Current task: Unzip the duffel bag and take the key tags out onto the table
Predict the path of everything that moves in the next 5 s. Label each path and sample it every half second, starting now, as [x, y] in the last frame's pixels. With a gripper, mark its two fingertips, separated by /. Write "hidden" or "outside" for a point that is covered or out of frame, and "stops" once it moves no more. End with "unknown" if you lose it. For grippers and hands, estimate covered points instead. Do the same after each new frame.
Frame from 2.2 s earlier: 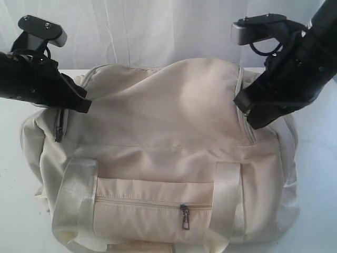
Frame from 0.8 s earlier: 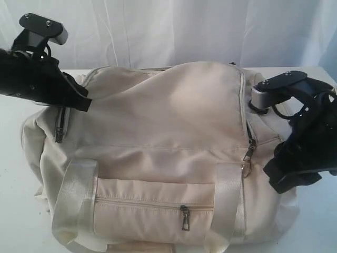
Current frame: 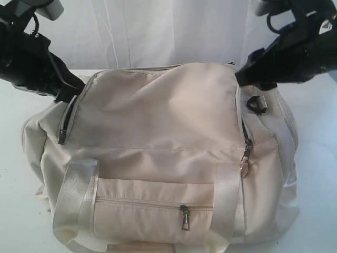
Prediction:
beige duffel bag: [161, 157] [161, 157] [162, 155] [163, 157] [164, 161] stops
robot's left gripper: [82, 88]/[84, 89] [65, 142]/[67, 143] [65, 136]/[66, 137] [62, 130]/[64, 131] [49, 119]/[51, 120] stops
robot's right gripper: [240, 80]/[268, 70] [211, 73]/[246, 64] [217, 78]/[228, 76] [176, 107]/[177, 107] outside outside outside [186, 219]/[206, 189] [175, 127]/[200, 105] [156, 117]/[190, 98] [164, 138]/[177, 134]

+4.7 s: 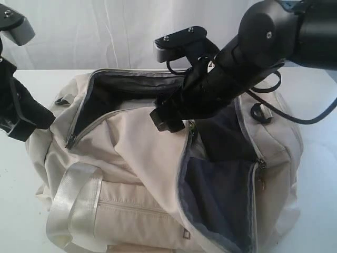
robot's left gripper: [49, 119]/[51, 120] [49, 119]/[51, 120] [49, 119]/[51, 120] [49, 119]/[51, 120] [49, 119]/[51, 120] [49, 119]/[51, 120] [49, 119]/[51, 120] [53, 119]/[55, 120] [80, 97]/[81, 98] [161, 90]/[162, 91] [183, 113]/[197, 137]
robot's right gripper: [157, 126]/[190, 111] [166, 133]/[168, 132] [140, 198]/[142, 197] outside/[140, 252] [83, 206]/[115, 177] [107, 229]/[125, 215] [144, 168]/[159, 156] outside outside stops

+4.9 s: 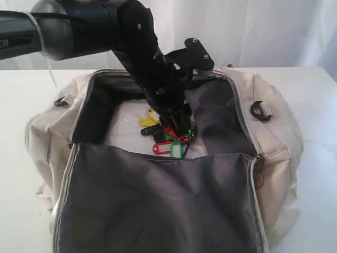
bunch of colourful key tags: [169, 130] [168, 130] [164, 131] [152, 132] [145, 131] [147, 131] [150, 132] [151, 133] [150, 132] [150, 132] [160, 116]
robot's left gripper: [179, 109]/[192, 130] [189, 128]/[199, 155] [188, 134]/[197, 151] [165, 136]/[170, 146] [156, 127]/[166, 149] [161, 135]/[173, 153] [175, 134]/[189, 151] [161, 125]/[174, 143] [164, 136]/[178, 154] [167, 142]/[173, 151] [176, 119]/[180, 123]

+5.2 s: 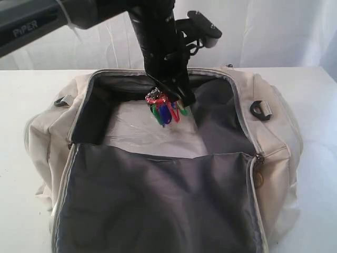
bunch of colourful key tags: [166, 106] [155, 86] [113, 78] [5, 98] [2, 150] [12, 204] [26, 203] [25, 203] [20, 206] stops
robot's left gripper: [178, 97]/[182, 102] [172, 71]/[176, 76] [126, 55]/[131, 61] [9, 72]/[15, 77] outside/[2, 140] [20, 185]/[25, 189] [56, 188]/[61, 191] [55, 184]/[65, 191] [34, 179]/[53, 194] [14, 144]/[35, 157] outside

